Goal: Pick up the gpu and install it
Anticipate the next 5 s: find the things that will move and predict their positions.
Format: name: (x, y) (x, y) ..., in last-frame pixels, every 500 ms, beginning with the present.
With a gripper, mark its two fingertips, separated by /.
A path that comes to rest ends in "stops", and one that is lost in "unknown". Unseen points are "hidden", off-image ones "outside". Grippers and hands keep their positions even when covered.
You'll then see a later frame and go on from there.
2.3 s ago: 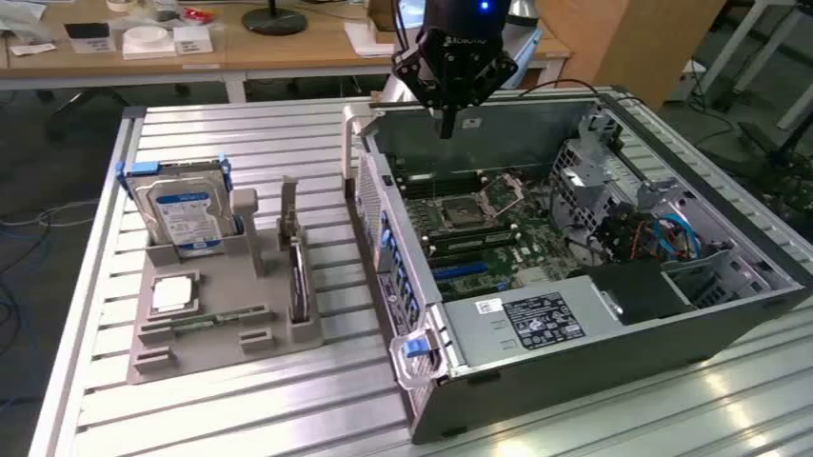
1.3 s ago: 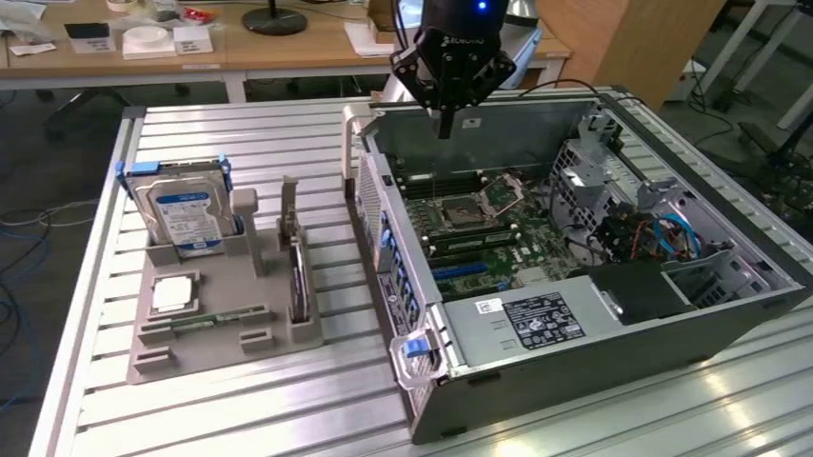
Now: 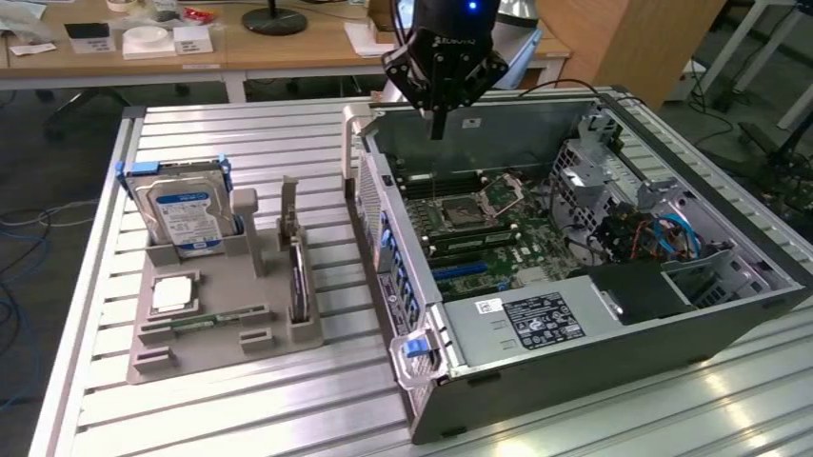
gripper: (433, 136)/(432, 136) (430, 136)/(430, 136) (428, 137)/(428, 137) (426, 137)/(426, 137) (425, 137)/(424, 137) (423, 137)/(423, 137) (422, 137)/(421, 137) (420, 138)/(419, 138) (418, 138)/(417, 138) stops

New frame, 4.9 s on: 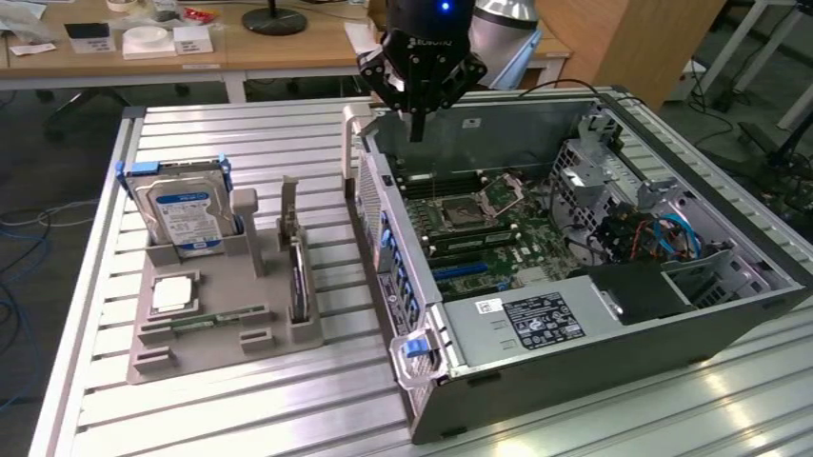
gripper: (412, 139)/(412, 139) (406, 139)/(405, 139) (401, 140)/(400, 140) (399, 140)/(398, 140) (397, 140)/(396, 140) (394, 141)/(394, 141) (392, 141)/(391, 141) (387, 142)/(386, 142) (384, 142)/(384, 142) stops

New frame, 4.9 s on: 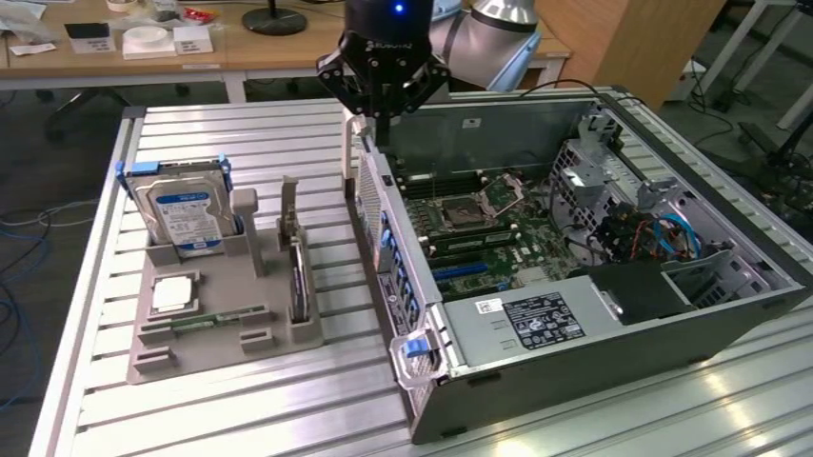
gripper: (379, 143)/(378, 143) (376, 144)/(375, 144) (373, 144)/(372, 144) (370, 145)/(370, 145) (367, 145)/(367, 145) (365, 146)/(364, 146) (362, 146)/(361, 146) (359, 147)/(359, 147) (357, 147)/(357, 147) stops

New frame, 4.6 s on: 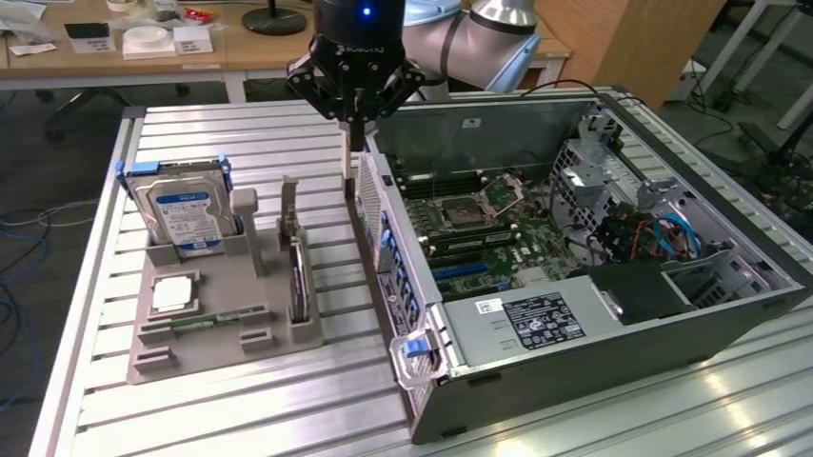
gripper: (355, 148)/(354, 148) (352, 149)/(351, 149) (349, 149)/(349, 149) (347, 150)/(346, 150) (345, 150)/(344, 150) (343, 150)/(342, 150) (340, 151)/(339, 151) (337, 151)/(336, 151) (334, 152)/(333, 152) (331, 152)/(330, 152) (328, 153)/(327, 153)

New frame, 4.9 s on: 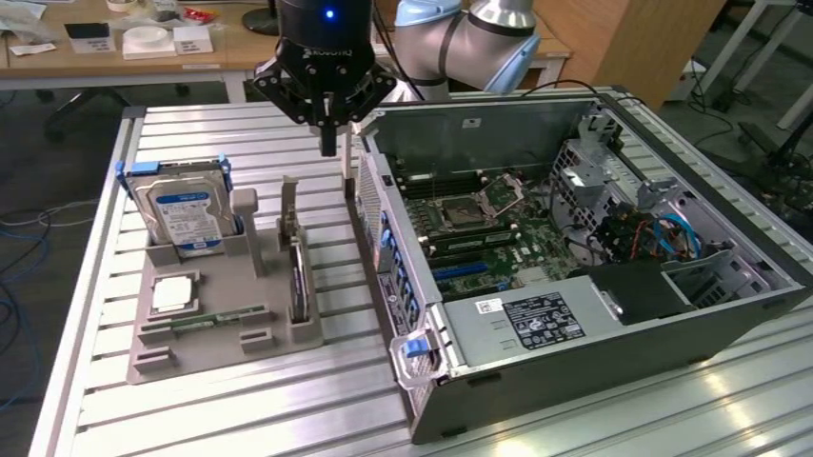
gripper: (328, 153)/(328, 153) (325, 153)/(324, 153) (322, 154)/(321, 154) (318, 154)/(317, 154) (315, 155)/(314, 155) (311, 155)/(310, 155) (307, 156)/(307, 156) (304, 157)/(303, 157) (300, 157)/(299, 157) (296, 158)/(296, 158) (293, 158)/(292, 158)

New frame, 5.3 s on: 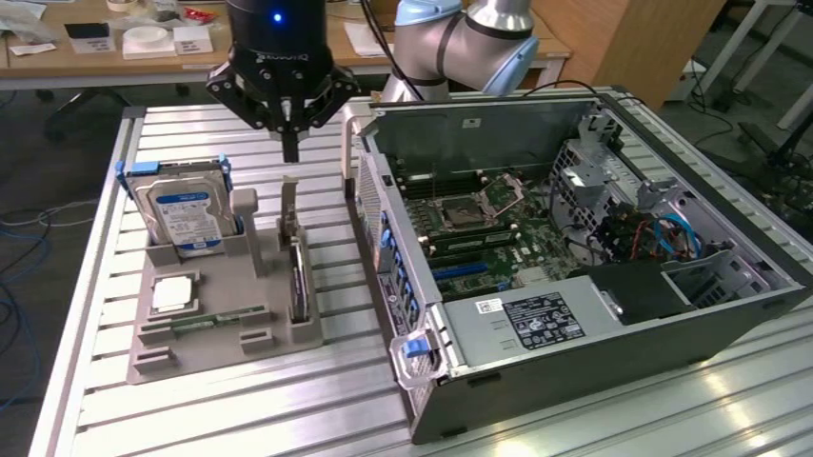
gripper: (291, 159)/(290, 159) (287, 159)/(287, 159) (284, 160)/(283, 160) (280, 160)/(280, 160) (277, 161)/(276, 161) (272, 162)/(272, 162) (268, 162)/(267, 162) stops

